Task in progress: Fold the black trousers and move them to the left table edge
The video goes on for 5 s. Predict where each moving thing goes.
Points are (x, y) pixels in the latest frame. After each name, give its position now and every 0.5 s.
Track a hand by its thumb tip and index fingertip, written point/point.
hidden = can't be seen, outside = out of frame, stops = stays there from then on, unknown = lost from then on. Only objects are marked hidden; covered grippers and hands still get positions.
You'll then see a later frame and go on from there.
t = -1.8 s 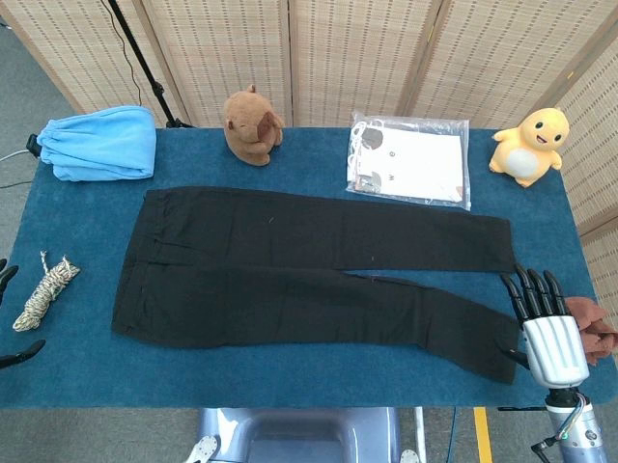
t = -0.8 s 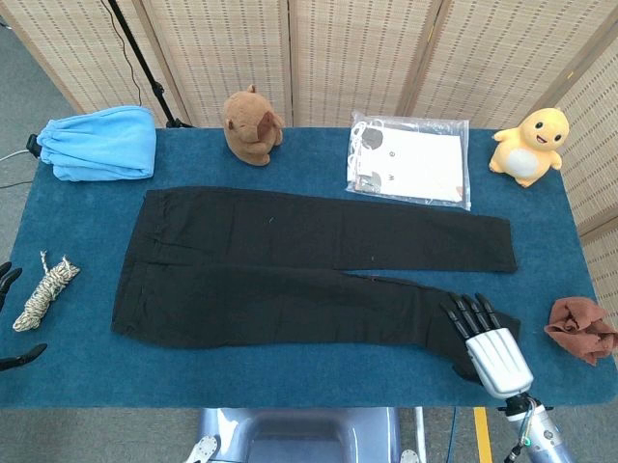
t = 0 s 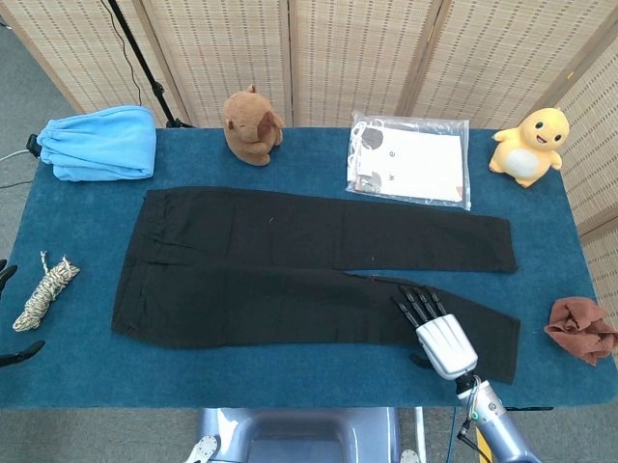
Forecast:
black trousers: (292, 274) (292, 274) (292, 274) (292, 274) (292, 274) (292, 274) (292, 274) (292, 274) (292, 274) (292, 271) (292, 255)
left robot hand: (44, 341)/(16, 266) (45, 341)/(18, 267) (45, 341)/(17, 266) (58, 347)/(39, 272) (79, 349)/(82, 283) (106, 348)/(130, 299) (120, 343)/(141, 305) (131, 335)/(148, 308) (135, 329)/(147, 311) (135, 315)/(143, 299) (128, 283)/(134, 265)
right robot hand: (409, 355)/(392, 297) (402, 348)/(386, 290) (413, 339)/(398, 286) (414, 336)/(407, 311) (413, 335)/(407, 317) (410, 334)/(405, 316) (411, 334)/(406, 316) (411, 333)/(407, 315) (411, 333)/(408, 314) (414, 324)/(410, 306) (418, 293)/(413, 277)

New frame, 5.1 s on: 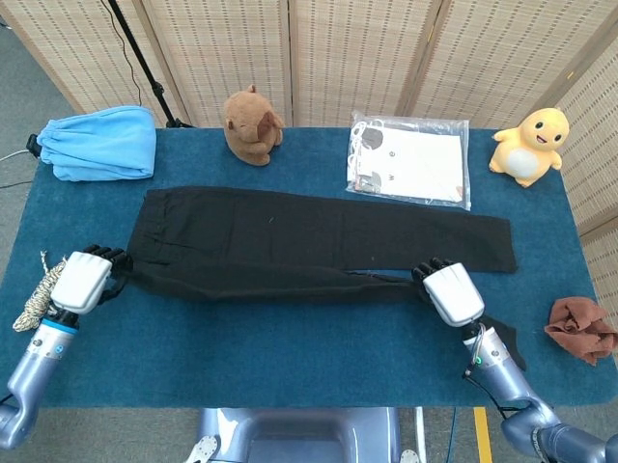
black trousers: (293, 253) (303, 242) (301, 239) (299, 237) (295, 235) (291, 233) (289, 231) (288, 231) (295, 233) stops
left robot hand: (127, 278)/(132, 260) (131, 247)/(137, 226) (146, 223)/(148, 204) (145, 207)/(147, 188) (142, 197)/(142, 177) (141, 193)/(141, 173) (139, 189)/(138, 171) (139, 187)/(138, 170) (143, 198)/(134, 145) (148, 216)/(137, 147) (133, 248)/(119, 178)
right robot hand: (419, 288)/(413, 272) (418, 250)/(412, 232) (410, 230)/(404, 212) (405, 219)/(399, 201) (405, 212)/(398, 193) (405, 212)/(397, 183) (415, 213)/(406, 179) (430, 223)/(422, 191) (430, 229)/(424, 200) (442, 239)/(429, 192) (459, 272)/(451, 212)

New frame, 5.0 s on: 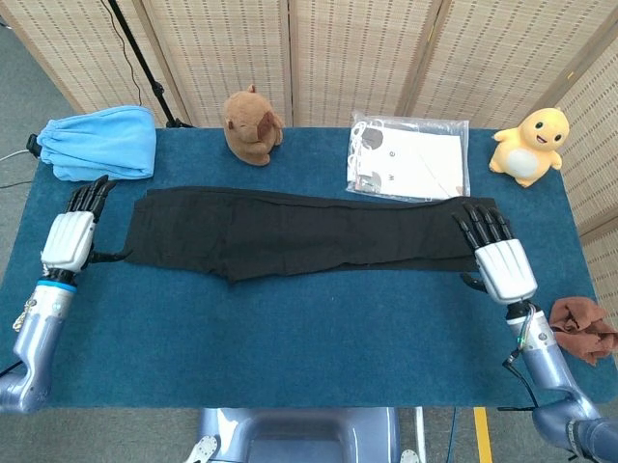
left robot hand: (131, 251)/(117, 180) (98, 280)/(81, 211) (114, 280)/(112, 218) (138, 277)/(141, 218) (143, 272)/(147, 214) (143, 265)/(146, 210) (143, 263)/(148, 211) (143, 258)/(148, 209) (143, 251)/(144, 202) (145, 245)/(145, 211) (132, 239)/(135, 215)
right robot hand: (461, 275)/(453, 214) (473, 311)/(485, 248) (474, 313)/(489, 251) (477, 311)/(494, 247) (479, 311)/(498, 247) (481, 311)/(501, 247) (482, 311)/(504, 245) (482, 311)/(505, 246) (480, 313)/(501, 248) stops

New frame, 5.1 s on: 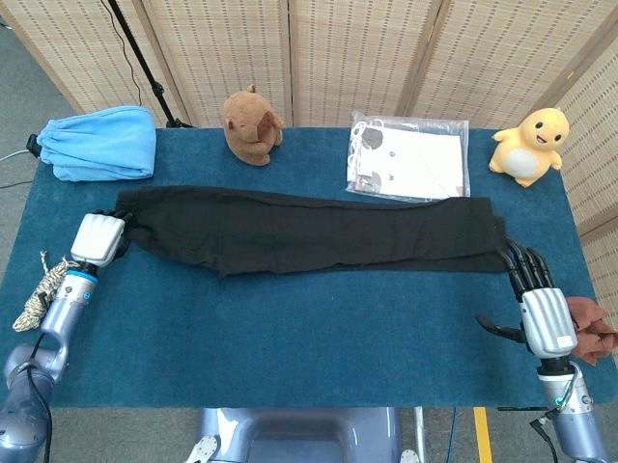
black trousers: (295, 232) (238, 237) (202, 242) (219, 244) (264, 238) (294, 236) (307, 238) stops
left robot hand: (128, 238)/(132, 215) (55, 241)/(53, 215) (14, 245)/(7, 218) (45, 230)/(38, 202) (157, 205)/(169, 183) (268, 205)/(281, 180) (322, 209)/(334, 184) (324, 213)/(357, 163) (247, 229)/(280, 182) (198, 253)/(231, 216) (207, 264)/(240, 235)
right robot hand: (475, 315)/(496, 248) (470, 319)/(486, 251) (469, 319)/(483, 252) (470, 318)/(485, 251) (475, 314)/(492, 247) (483, 312)/(505, 241) (486, 309)/(508, 239) (481, 312)/(500, 243) (474, 315)/(488, 245) (466, 314)/(480, 246) (468, 313)/(482, 246)

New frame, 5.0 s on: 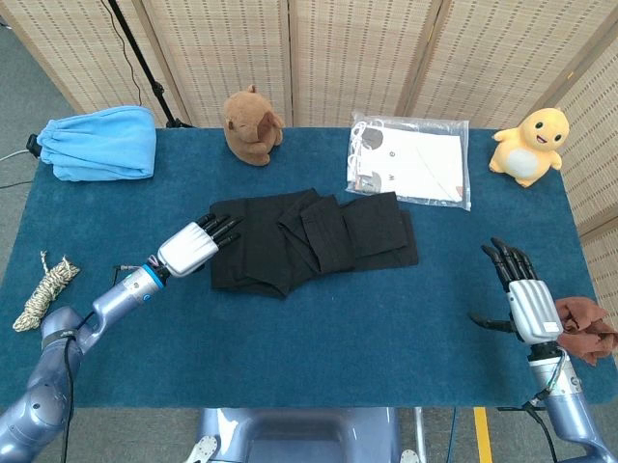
black trousers: (303, 240) (303, 240) (303, 240) (308, 238) (321, 225) (325, 210) (317, 217) (295, 243) (254, 260) (251, 263) (280, 254)
left robot hand: (207, 264)/(240, 235) (223, 264)/(246, 243) (229, 262)/(246, 245) (237, 253)/(250, 237) (267, 222)/(281, 203) (290, 205)/(307, 184) (281, 212)/(299, 192) (225, 246)/(240, 229) (171, 280)/(184, 266) (173, 274)/(187, 259) (251, 245)/(265, 228)
right robot hand: (468, 313)/(482, 246) (470, 313)/(484, 244) (472, 314)/(485, 245) (469, 315)/(483, 246) (466, 315)/(480, 247) (466, 315)/(480, 247) (464, 315)/(477, 248) (460, 319)/(469, 251) (458, 319)/(467, 252) (455, 320)/(463, 253) (460, 318)/(469, 251)

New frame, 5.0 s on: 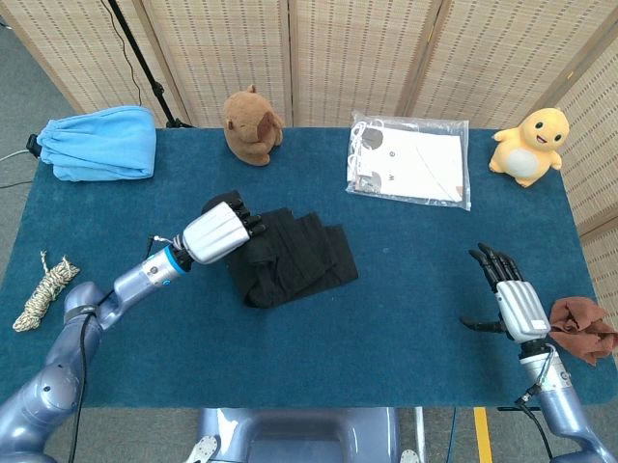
black trousers: (280, 254) (290, 252) (290, 251) (291, 252) (291, 252) (290, 253) (289, 254) (289, 253) (290, 252) (277, 254) (242, 261)
left robot hand: (251, 245)/(265, 228) (296, 243)/(311, 221) (297, 243)/(325, 206) (259, 254)/(292, 219) (224, 279)/(251, 253) (236, 284)/(262, 259) (241, 281)/(264, 260) (244, 280)/(264, 260) (248, 277)/(264, 258) (234, 273)/(247, 256) (196, 277)/(209, 259)
right robot hand: (460, 318)/(469, 251) (462, 316)/(473, 249) (464, 315)/(476, 249) (460, 320)/(469, 253) (457, 321)/(465, 255) (460, 321)/(468, 253) (460, 321)/(468, 253) (459, 321)/(469, 253) (459, 321)/(469, 253) (455, 323)/(464, 255) (450, 326)/(457, 259)

